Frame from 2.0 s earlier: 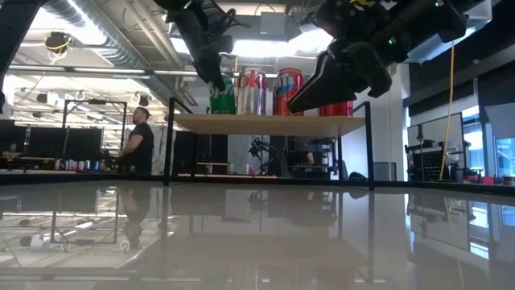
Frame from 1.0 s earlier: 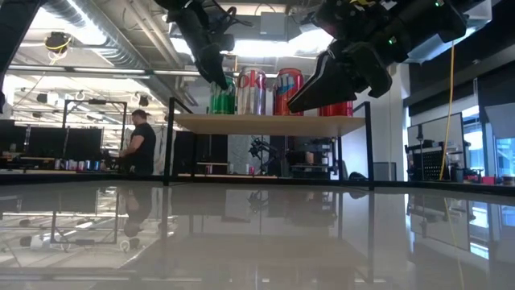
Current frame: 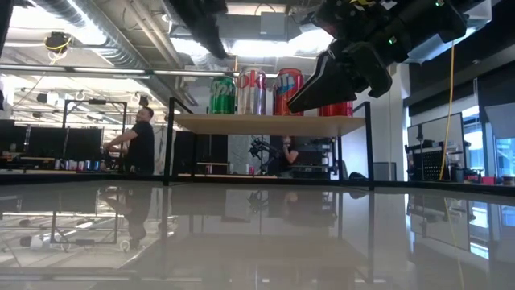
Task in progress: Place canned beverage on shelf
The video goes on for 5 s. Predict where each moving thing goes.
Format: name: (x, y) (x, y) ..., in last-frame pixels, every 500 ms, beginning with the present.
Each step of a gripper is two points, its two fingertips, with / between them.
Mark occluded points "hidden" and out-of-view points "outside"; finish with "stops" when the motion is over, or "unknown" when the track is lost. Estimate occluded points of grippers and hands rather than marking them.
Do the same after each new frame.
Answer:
robot's left gripper: (224, 60)/(227, 59) outside outside outside outside outside outside outside outside (233, 27)/outside (238, 58)/(234, 13)
robot's right gripper: (289, 109)/(288, 107) (283, 99)/(282, 98) (294, 64)/(288, 69) outside/(427, 31) outside outside outside outside outside outside/(512, 27) (348, 58)/(344, 75)

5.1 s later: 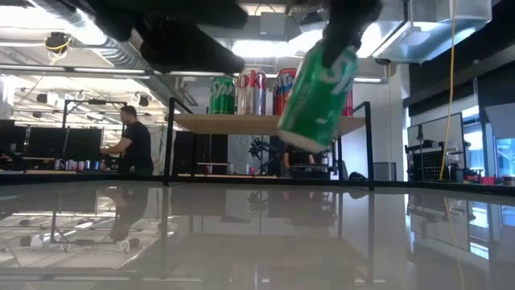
green Sprite can: (319, 97) (316, 139) (320, 148) stops
robot's left gripper: (242, 62)/(240, 20) (245, 96)/(245, 75) (248, 97)/(247, 80) (249, 94)/(253, 74) (273, 86)/(299, 61) (289, 71)/(318, 45) (313, 91)/(346, 73) (310, 102)/(345, 93) (319, 82)/(353, 68) (311, 95)/(342, 81) (310, 113)/(341, 103)
robot's right gripper: (328, 65)/(327, 80) (318, 116)/(314, 124) (307, 118)/(300, 125) (378, 42)/(353, 65) (413, 53)/(390, 71) (414, 95)/(394, 102) (412, 90)/(392, 100) (415, 90)/(393, 100) (415, 89)/(393, 100) (417, 96)/(393, 105) (416, 95)/(393, 105)

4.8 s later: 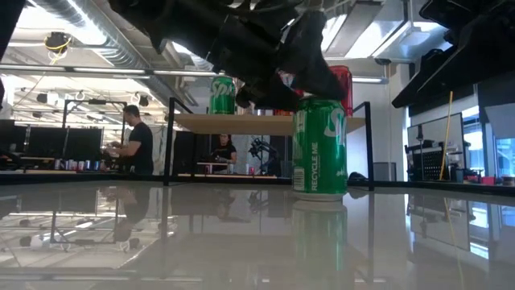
green Sprite can: (320, 148) (317, 148) (320, 147) (283, 115) (245, 82) (208, 50) (212, 63) (216, 76) (220, 89) stops
robot's left gripper: (312, 105)/(342, 93) (309, 124)/(339, 117) (316, 125)/(339, 123) (291, 71)/(303, 62) (218, 13)/(217, 1) (217, 42)/(211, 33) (224, 73)/(221, 66) (226, 82)/(225, 76) stops
robot's right gripper: (417, 96)/(393, 106) (417, 96)/(393, 105) (417, 96)/(393, 106) (419, 97)/(394, 107) (417, 98)/(391, 104) (389, 107)/(378, 113) (378, 98)/(373, 105) stops

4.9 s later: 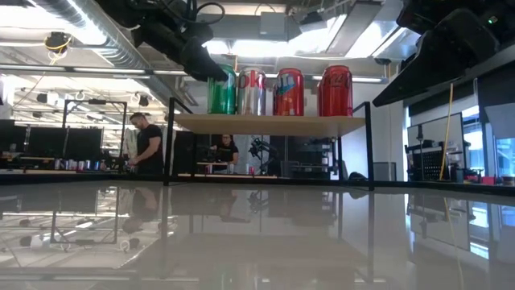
robot's left gripper: (227, 82)/(228, 77) (227, 81)/(230, 75) (226, 81)/(231, 72) (225, 71)/(230, 62) (218, 32)/(220, 18) (195, 40)/(188, 28) (187, 61)/(186, 56) (221, 79)/(225, 76) (227, 89)/(232, 88) (223, 93)/(228, 92) (212, 98)/(218, 99)
robot's right gripper: (379, 98)/(373, 105) (379, 98)/(373, 105) (379, 98)/(373, 105) (379, 98)/(373, 105) (379, 97)/(373, 105) (365, 74)/(359, 84) (347, 78)/(348, 80) (344, 83)/(347, 84) stops

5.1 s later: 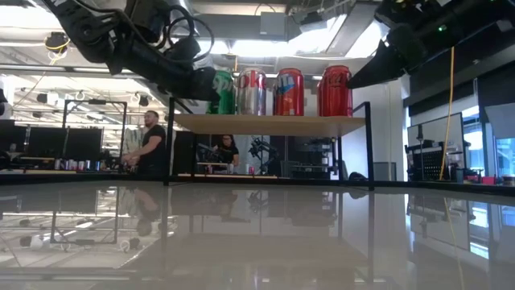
robot's left gripper: (212, 97)/(219, 98) (223, 90)/(228, 90) (213, 63)/(210, 58) (172, 47)/(172, 47) (145, 63)/(145, 63) (130, 73)/(130, 73) (112, 55)/(112, 55) (119, 58)/(119, 58) (125, 61)/(125, 61) stops
robot's right gripper: (346, 86)/(348, 87) (346, 86)/(348, 87) (346, 82)/(346, 85) (358, 83)/(358, 83) (390, 67)/(389, 68) (402, 93)/(401, 94) (420, 83)/(419, 84) (425, 74)/(423, 75) stops

